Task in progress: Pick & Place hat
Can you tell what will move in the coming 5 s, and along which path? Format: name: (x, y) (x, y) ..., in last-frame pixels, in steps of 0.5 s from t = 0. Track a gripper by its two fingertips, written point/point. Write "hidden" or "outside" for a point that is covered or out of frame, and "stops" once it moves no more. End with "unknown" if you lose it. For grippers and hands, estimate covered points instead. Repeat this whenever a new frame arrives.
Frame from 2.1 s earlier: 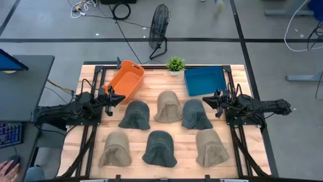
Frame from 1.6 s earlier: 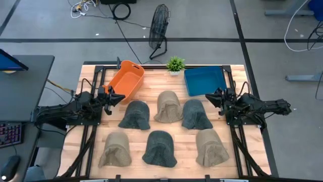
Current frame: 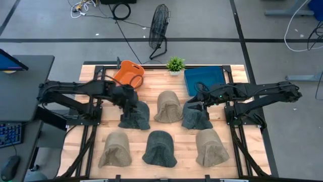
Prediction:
dark green cap: (135, 116) (135, 116) (135, 116) (136, 116) (136, 111) (132, 94) (131, 89) (130, 84) stops
robot's left gripper: (137, 108)/(137, 113) (139, 111)/(139, 117) (137, 109)/(136, 115) (136, 113)/(136, 113) (137, 105)/(137, 105) (131, 79)/(131, 79) (122, 72)/(122, 72) (132, 78)/(131, 78) (133, 79)/(133, 80) (131, 76)/(131, 82) (135, 80)/(135, 86)

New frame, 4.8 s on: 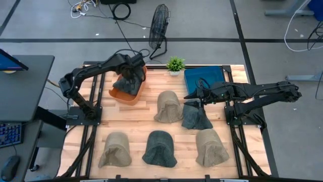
dark green cap: (159, 150) (159, 150) (159, 150) (159, 150) (159, 150) (160, 150) (160, 149) (160, 149) (159, 150) (154, 141) (141, 115)
robot's left gripper: (133, 76)/(133, 82) (136, 93)/(136, 98) (132, 108)/(132, 114) (144, 127)/(144, 134) (153, 140)/(153, 146) (156, 142)/(156, 148) (157, 143)/(157, 150) (156, 142)/(156, 148) (155, 144)/(155, 147) (153, 139)/(153, 139) (135, 111)/(135, 111)
robot's right gripper: (184, 103)/(184, 98) (183, 105)/(183, 100) (177, 115)/(176, 110) (176, 125)/(175, 120) stops

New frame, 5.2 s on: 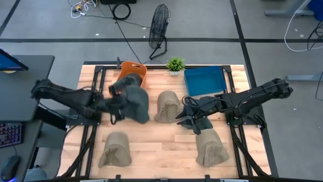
dark green cap: (135, 104) (124, 84) (127, 83) (130, 85) stops
robot's left gripper: (129, 100)/(129, 100) (119, 78)/(119, 78) (119, 75)/(119, 75) (126, 80)/(126, 80) (132, 81)/(132, 83) (130, 79)/(132, 84) (135, 87)/(137, 92) (142, 106)/(143, 111) (142, 114)/(142, 119) (144, 116)/(143, 122) (143, 120)/(142, 126)
robot's right gripper: (177, 124)/(176, 119) (175, 119)/(175, 114) (174, 114)/(174, 109) (174, 114)/(174, 109) (174, 114)/(174, 109) (174, 114)/(174, 109) (174, 114)/(173, 109) (185, 121)/(184, 115) (197, 122)/(196, 118) (196, 116)/(195, 111) (196, 112)/(196, 108)

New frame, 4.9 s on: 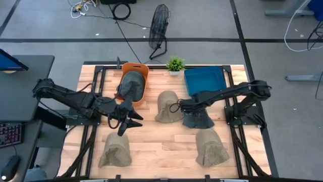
dark green cap: (197, 115) (196, 116) (190, 115) (166, 111) (161, 106) (156, 105) (151, 101) (138, 86) (129, 82) stops
robot's left gripper: (143, 120)/(142, 125) (143, 120)/(142, 126) (143, 118)/(143, 123) (147, 112)/(149, 114) (148, 107)/(151, 109) (150, 107)/(152, 109) (151, 107)/(151, 107) (133, 86)/(133, 86) (128, 86)/(128, 86) (132, 86)/(133, 86) (133, 92)/(133, 92)
robot's right gripper: (196, 112)/(196, 108) (195, 110)/(195, 110) (194, 110)/(194, 110) (166, 105)/(166, 105) (164, 101)/(164, 101) (159, 100)/(159, 100) (157, 104)/(159, 99) (162, 104)/(165, 97) (162, 101)/(165, 94) stops

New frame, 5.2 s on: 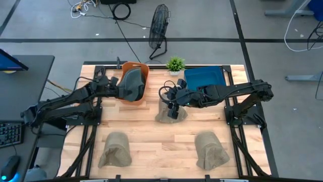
dark green cap: (133, 85) (131, 84) (131, 84) (131, 84) (127, 82) (124, 81) (124, 81) (125, 80) stops
dark green cap: (130, 84) (128, 83) (127, 83) (126, 85) (123, 83) (122, 81) (123, 81) stops
orange plastic basket: (133, 83) (130, 83) (130, 83) (130, 83) (125, 81) (123, 79) (123, 79) (124, 79) (125, 79) stops
robot's left gripper: (132, 92)/(132, 92) (131, 92)/(132, 93) (125, 91)/(128, 92) (116, 87)/(120, 89) (116, 85)/(116, 85) (126, 81)/(127, 81) (120, 81)/(120, 81) (112, 76)/(116, 78) (108, 79)/(110, 79) (123, 84)/(123, 84) (124, 89)/(124, 89)
robot's right gripper: (163, 101)/(165, 94) (162, 103)/(164, 96) (162, 103)/(164, 96) (162, 103)/(164, 96) (160, 103)/(162, 96) (160, 103)/(162, 96) (159, 103)/(161, 96) (148, 88)/(148, 88) (148, 87)/(148, 87) (149, 88)/(149, 88) (150, 90)/(150, 90)

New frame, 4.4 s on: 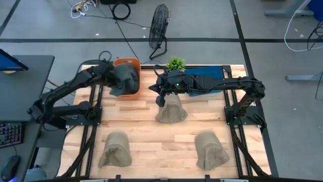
beige cap: (171, 109) (171, 109) (171, 109) (171, 109) (171, 109) (171, 109) (173, 107) (179, 100) (198, 78) (206, 76) (208, 79)
robot's left gripper: (120, 83)/(120, 83) (123, 89)/(123, 89) (125, 81)/(125, 81) (127, 95)/(128, 97) (133, 102)/(134, 105) (133, 104)/(134, 107) stops
robot's right gripper: (149, 88)/(149, 88) (150, 90)/(150, 90) (151, 90)/(151, 90) (172, 104)/(172, 103) (170, 109)/(171, 100) (170, 106)/(171, 98) (171, 102)/(171, 99) (179, 93)/(179, 93) (205, 69)/(205, 69) (213, 73)/(213, 73) (213, 76)/(213, 76)

